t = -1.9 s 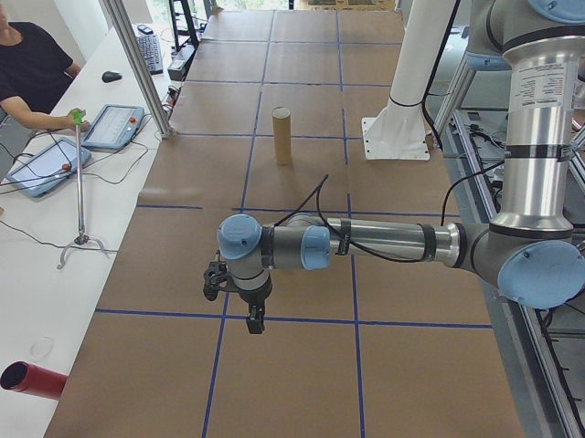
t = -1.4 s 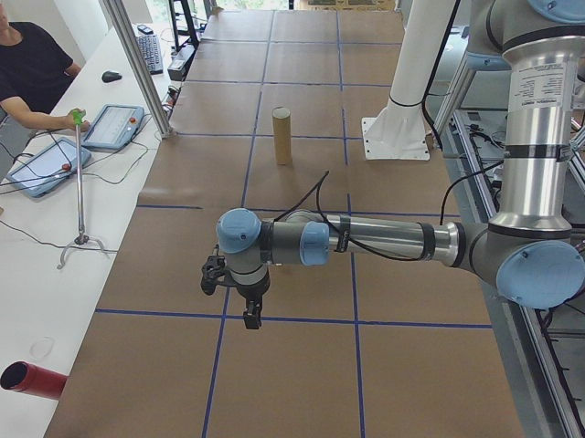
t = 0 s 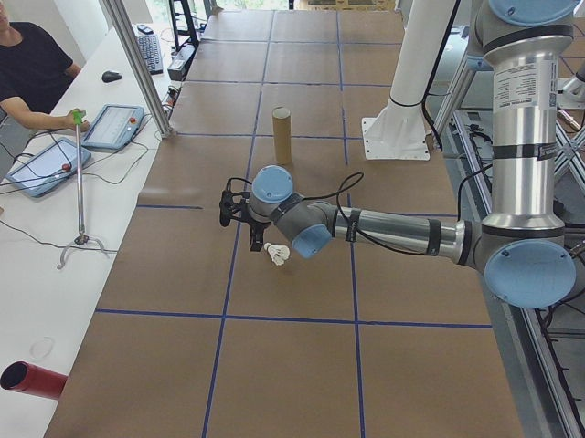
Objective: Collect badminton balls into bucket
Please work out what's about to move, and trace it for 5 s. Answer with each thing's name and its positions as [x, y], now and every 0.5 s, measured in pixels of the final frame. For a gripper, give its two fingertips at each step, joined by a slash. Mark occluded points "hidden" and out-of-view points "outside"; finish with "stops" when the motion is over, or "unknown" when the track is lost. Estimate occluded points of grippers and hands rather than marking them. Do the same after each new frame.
white shuttlecock: [277, 253] hidden hidden hidden hidden [277, 252] hidden hidden [286, 162] [287, 140] [288, 114]
black robot gripper: [254, 251]/[259, 245] [265, 261]/[271, 256] [276, 272]/[283, 266] [281, 271]/[286, 264] [282, 265]/[284, 257] [282, 260]/[281, 252] [283, 248]/[283, 242] [289, 229]/[289, 224] [291, 184]/[292, 178] [293, 143]/[294, 137] [292, 115]/[295, 110]

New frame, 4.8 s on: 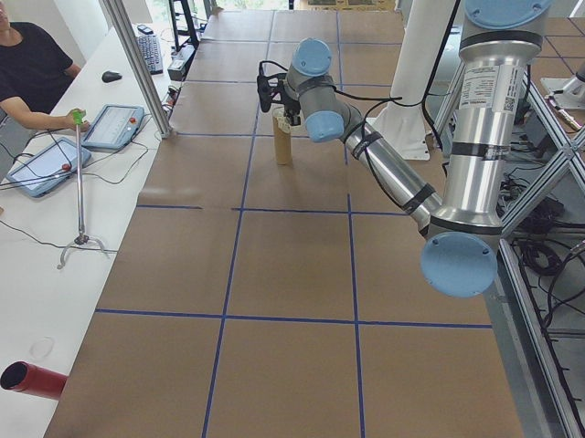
white shuttlecock: [287, 123] [288, 105] [289, 87] [288, 84] [286, 87] [284, 91] [281, 93] [278, 96] [278, 101] [280, 107] [281, 113]
black robot gripper: [293, 125]/[294, 120] [291, 105]/[295, 99] [289, 85]/[295, 79] [288, 82]/[293, 76] [286, 86]/[291, 81] [284, 90]/[288, 85] [281, 92]/[284, 88] [278, 95]/[281, 91] [277, 97]/[281, 91] [276, 97]/[282, 90] [276, 97]/[284, 88]

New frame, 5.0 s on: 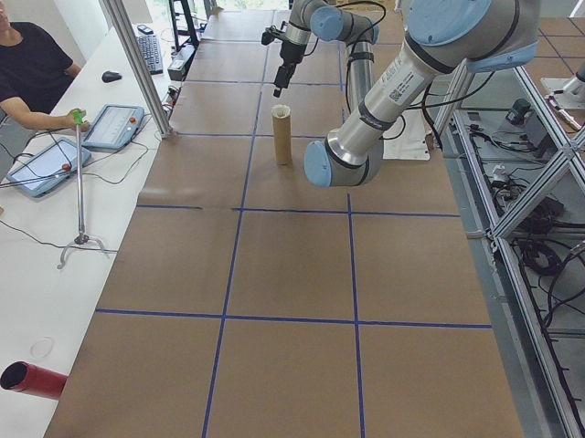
black robot gripper: [276, 97]/[284, 88] [254, 143]/[256, 135] [231, 189]/[228, 183] [213, 235]/[207, 231] [233, 279]/[230, 274] [253, 323]/[253, 318] [259, 333]/[260, 328] stops

